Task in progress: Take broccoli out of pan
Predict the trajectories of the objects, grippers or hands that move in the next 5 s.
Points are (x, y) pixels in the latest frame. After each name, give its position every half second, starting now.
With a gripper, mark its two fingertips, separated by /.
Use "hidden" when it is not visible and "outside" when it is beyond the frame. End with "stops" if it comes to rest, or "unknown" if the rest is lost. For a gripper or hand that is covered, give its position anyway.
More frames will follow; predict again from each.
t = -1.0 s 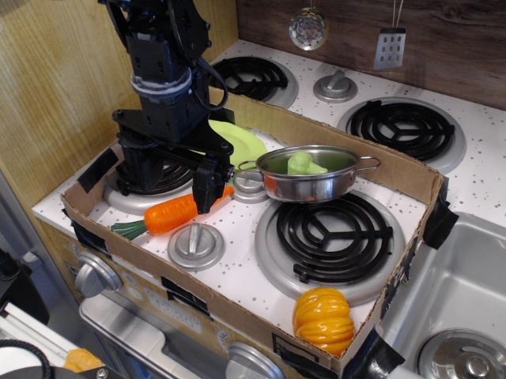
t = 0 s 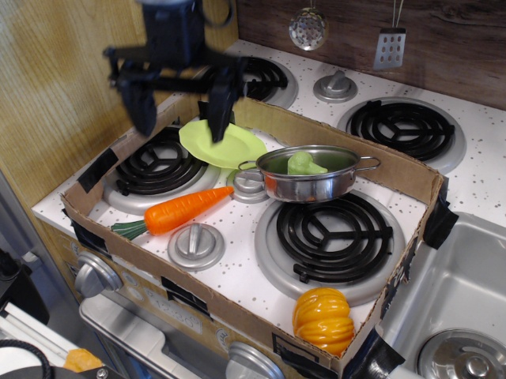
green toy broccoli: (304, 166) (304, 166) (304, 166) (304, 166) (304, 166) (304, 166) (304, 166) (300, 166) (296, 145) (253, 143) (211, 140)
black robot gripper: (147, 135)/(217, 142) (218, 104)/(288, 110) (243, 117)/(306, 121) (270, 133)/(329, 134) (275, 148)/(334, 146) (272, 169)/(331, 168) (274, 182)/(334, 178) (277, 179)/(320, 176) (276, 156)/(309, 153) (232, 154)/(269, 152) (188, 152)/(229, 151)

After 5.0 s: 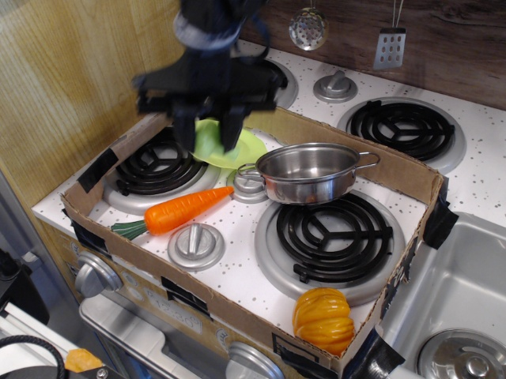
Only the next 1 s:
green toy broccoli: (211, 140) (226, 177) (245, 184)
black robot gripper: (188, 152)/(229, 151) (206, 193)/(243, 189) (225, 200)/(260, 195)

